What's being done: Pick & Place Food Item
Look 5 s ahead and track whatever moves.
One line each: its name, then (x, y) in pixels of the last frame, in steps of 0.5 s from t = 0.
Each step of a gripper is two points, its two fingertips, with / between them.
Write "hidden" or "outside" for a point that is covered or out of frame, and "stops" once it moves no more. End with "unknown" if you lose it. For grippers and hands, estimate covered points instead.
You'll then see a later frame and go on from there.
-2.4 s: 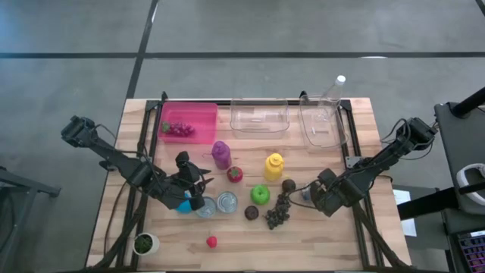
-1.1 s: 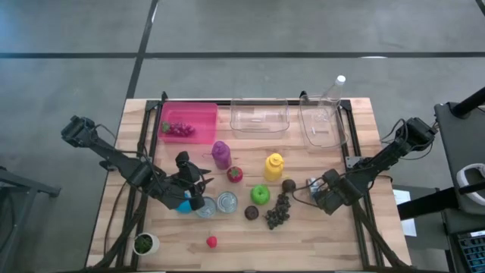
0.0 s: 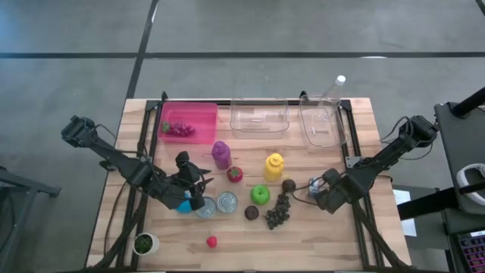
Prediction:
robot's right gripper: (327, 196)/(336, 191) (323, 195)/(331, 190) (318, 186)/(327, 180) (310, 186)/(319, 179) (308, 186)/(317, 180) (308, 186)/(317, 181) (308, 184)/(318, 183) (308, 184)/(319, 185) (308, 182)/(322, 184) stops

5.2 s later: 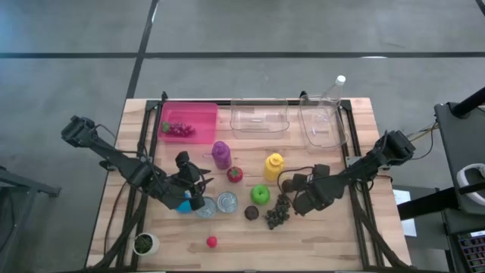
small blue-labeled tin can: (313, 183) (313, 183) (313, 183) (312, 183) (312, 183) (312, 182) (311, 182) (311, 182) (311, 180) (313, 173) (312, 161)
robot's right gripper: (306, 179)/(322, 183) (308, 181)/(319, 183) (308, 181)/(318, 182) (308, 181)/(318, 182) (309, 181)/(318, 182) (309, 182)/(319, 181) (307, 183)/(317, 181) (305, 181)/(315, 179) (306, 180)/(315, 179) (309, 172)/(318, 171) (309, 161)/(318, 159)

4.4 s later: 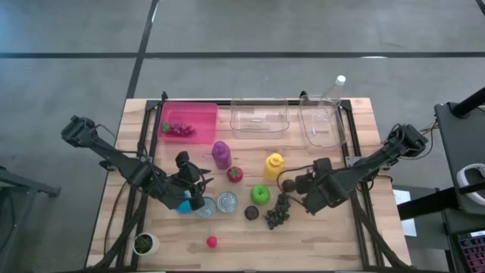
small blue-labeled tin can: (313, 176) (312, 164) (312, 151) (313, 137) (305, 118) hidden (283, 108) (277, 114) (277, 116) stops
robot's right gripper: (310, 175)/(319, 173) (310, 163)/(319, 161) (308, 155)/(316, 152) (309, 140)/(318, 138) (299, 118)/(308, 115) (284, 103)/(293, 101) (275, 106)/(283, 104) (270, 110)/(278, 109) (272, 114)/(280, 112) stops

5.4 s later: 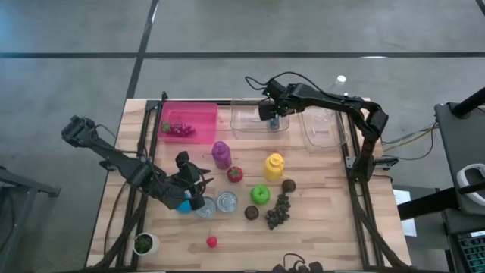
robot's right gripper: (271, 114)/(280, 112) (276, 101)/(286, 99) (276, 121)/(284, 114) (275, 155)/(279, 146) (274, 162)/(277, 154) stops

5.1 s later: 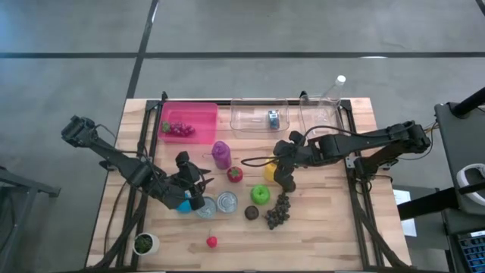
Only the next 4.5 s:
yellow mustard bottle: (274, 167) (274, 167) (274, 167) (274, 167) (275, 165) (279, 155) (291, 131) (307, 103) (318, 99) (314, 103)
robot's right gripper: (274, 162)/(276, 156) (274, 161)/(276, 156) (274, 160)/(275, 157) (274, 160)/(275, 157) (276, 158)/(277, 155) (285, 144)/(287, 142) (302, 125)/(304, 122) (320, 91)/(323, 89) (323, 87)/(326, 86) (318, 88)/(321, 87)

